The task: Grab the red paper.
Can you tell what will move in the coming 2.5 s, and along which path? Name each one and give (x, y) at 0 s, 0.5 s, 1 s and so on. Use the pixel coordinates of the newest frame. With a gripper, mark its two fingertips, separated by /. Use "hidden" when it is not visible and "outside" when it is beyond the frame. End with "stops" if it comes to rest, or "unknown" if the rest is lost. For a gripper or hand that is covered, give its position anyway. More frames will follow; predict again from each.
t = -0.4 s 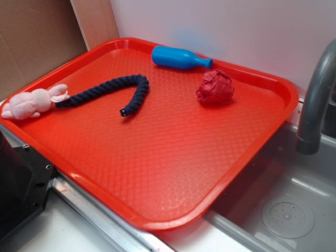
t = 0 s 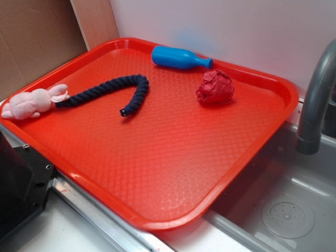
crumpled red paper ball: (215, 87) (215, 87) (215, 87) (203, 78) (183, 63) (167, 51)
robot's right gripper: outside (76, 38)/(102, 55) (175, 81)/(203, 102) (206, 86)/(232, 106) (217, 85)/(235, 102) (171, 59)/(190, 67)

